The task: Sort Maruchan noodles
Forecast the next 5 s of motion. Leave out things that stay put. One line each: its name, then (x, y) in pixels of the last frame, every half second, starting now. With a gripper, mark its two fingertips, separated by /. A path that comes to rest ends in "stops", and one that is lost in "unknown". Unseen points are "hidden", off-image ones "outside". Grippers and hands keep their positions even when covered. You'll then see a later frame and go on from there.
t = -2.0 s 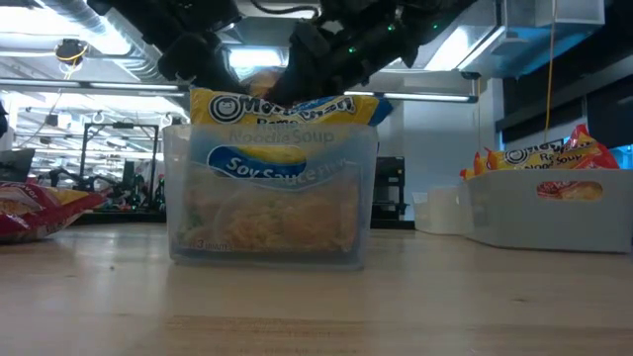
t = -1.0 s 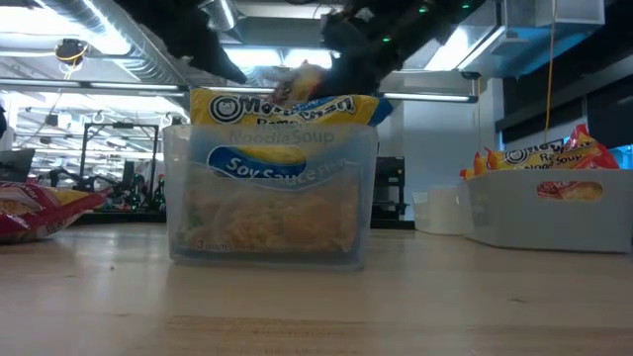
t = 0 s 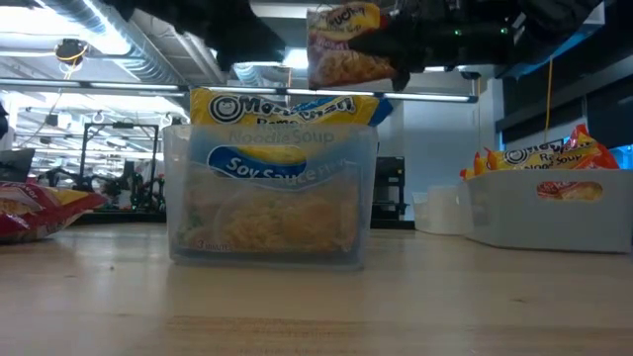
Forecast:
red roast beef ramen packet: (350, 45) (335, 34) (325, 17) (324, 19) (318, 59) (321, 65) (321, 66) (322, 67) (373, 77) (430, 131) (444, 161)
robot's left gripper: (283, 56)/(285, 46) (318, 60)/(318, 34) (323, 60)/(324, 42) (323, 55)/(323, 47) (307, 97)/(307, 92) (307, 106)/(306, 103) (305, 109)/(304, 105) (302, 109)/(303, 104) (242, 100)/(239, 93) (248, 115)/(247, 112) (251, 111)/(251, 107)
robot's right gripper: (347, 39)/(346, 49) (342, 17)/(340, 29) (323, 10)/(322, 25) (322, 12)/(322, 31) (348, 24)/(347, 57) (319, 20)/(322, 49) (300, 68)/(308, 88) (307, 80)/(309, 84) (358, 70)/(359, 73) (421, 136)/(421, 137) (437, 164)/(436, 163)

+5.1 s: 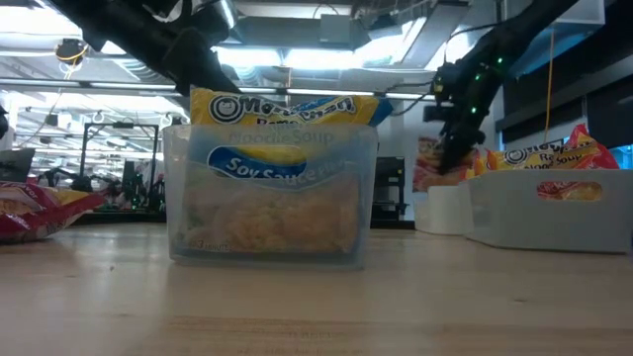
red roast beef ramen packet: (444, 165) (445, 182) (448, 177) (448, 193) (451, 200) stops
robot's left gripper: (252, 110)/(252, 106) (252, 110)/(252, 106) (252, 110)/(252, 106) (252, 110)/(252, 106) (252, 108)/(251, 104) (254, 105)/(252, 100) (257, 99)/(256, 94) (258, 97)/(257, 93) (261, 99)/(260, 94) (277, 97)/(274, 89) (264, 66)/(258, 48)
robot's right gripper: (438, 171)/(437, 170) (439, 189)/(439, 188) (442, 176)/(442, 175) (446, 201)/(446, 200) (446, 204)/(449, 202) (447, 195)/(451, 188) (451, 178)/(456, 175) (428, 143)/(432, 148) (416, 107)/(409, 123) (512, 109)/(488, 135) outside

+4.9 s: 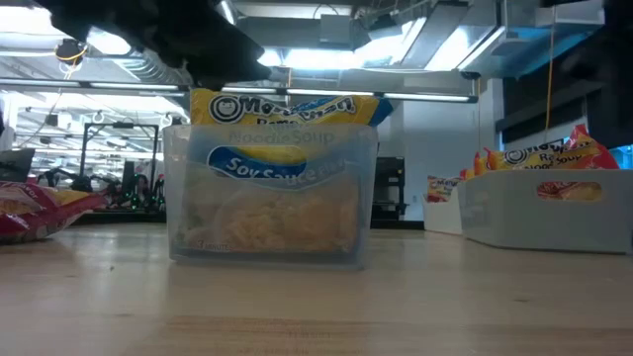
red roast beef ramen packet: hidden hidden hidden (587, 245) (585, 245) (584, 245) (581, 248) (577, 248) (578, 231) (580, 205) (591, 186)
robot's left gripper: (270, 71)/(264, 55) (242, 45)/(233, 23) (248, 42)/(241, 19) (314, 18)/outside (438, 3)/outside (546, 128)/(620, 67) (572, 223)/outside (529, 145)/(590, 104) (493, 204)/(544, 187) (521, 196)/(576, 152) (572, 199)/outside
robot's right gripper: outside/(622, 118) outside outside outside outside outside outside outside outside outside outside

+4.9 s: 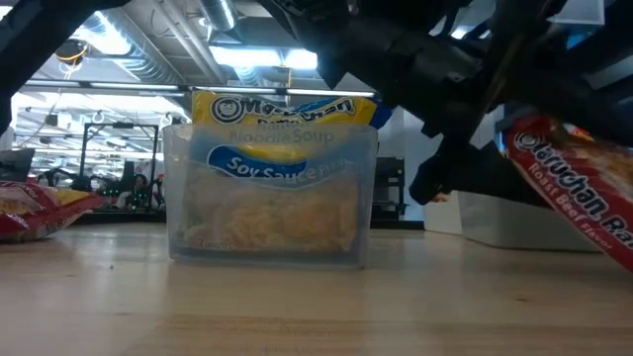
red roast beef ramen packet: (590, 189) (593, 175) (589, 133) (575, 37) (578, 29) (561, 45) (556, 48) (552, 52) (545, 33) (471, 42) (432, 76)
robot's left gripper: (568, 200)/outside (594, 180)/(630, 151) (582, 100)/(616, 67) outside outside (548, 7)/outside (552, 3)/outside outside outside outside (209, 63)/(187, 37)
robot's right gripper: outside outside outside outside outside/(569, 14) outside/(557, 36) outside/(550, 32) (573, 3)/(551, 28) outside/(538, 14) (465, 24)/(461, 34) (426, 77)/(426, 76)

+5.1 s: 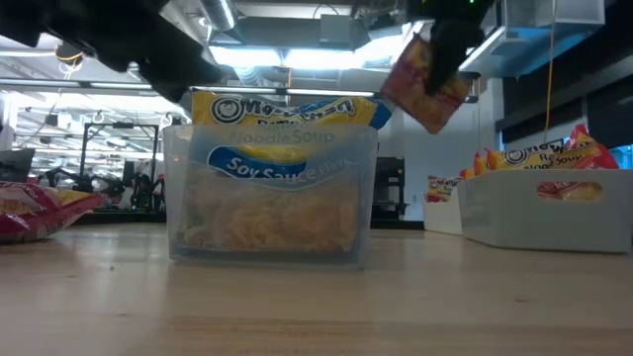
red roast beef ramen packet: (426, 84) (453, 121) (458, 160) (463, 195) (459, 198) stops
robot's left gripper: (219, 72)/(202, 51) (245, 91)/(235, 82) (249, 96)/(242, 88) (249, 97)/(243, 87) (247, 94)/(238, 83) (247, 95)/(238, 84) (250, 100)/(245, 90) stops
robot's right gripper: (427, 89)/(427, 88) (455, 125)/(454, 124) (476, 166)/(473, 165) (479, 202)/(475, 200) (463, 206)/(459, 202) (473, 195)/(468, 187) (446, 155)/(447, 154) (460, 175)/(461, 173) (474, 203)/(486, 201) (478, 215)/(482, 214) (481, 203)/(481, 203)

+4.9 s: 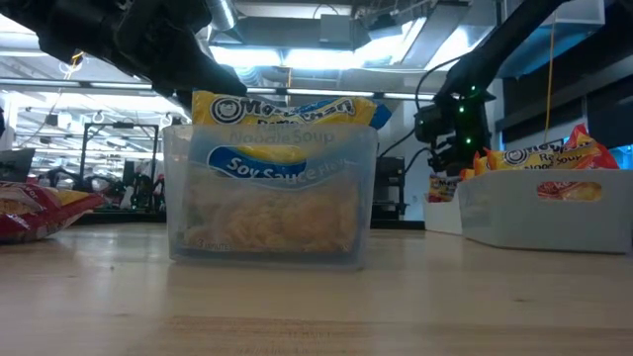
robot's right gripper: (482, 209)/(482, 209) (477, 190)/(477, 190) (478, 191)/(486, 191) (476, 215)/(492, 210) (473, 224)/(489, 219) (477, 222)/(478, 221) (478, 206)/(478, 206) (479, 187)/(479, 187) (477, 200)/(497, 197) (479, 231)/(500, 224) (485, 228)/(486, 228)

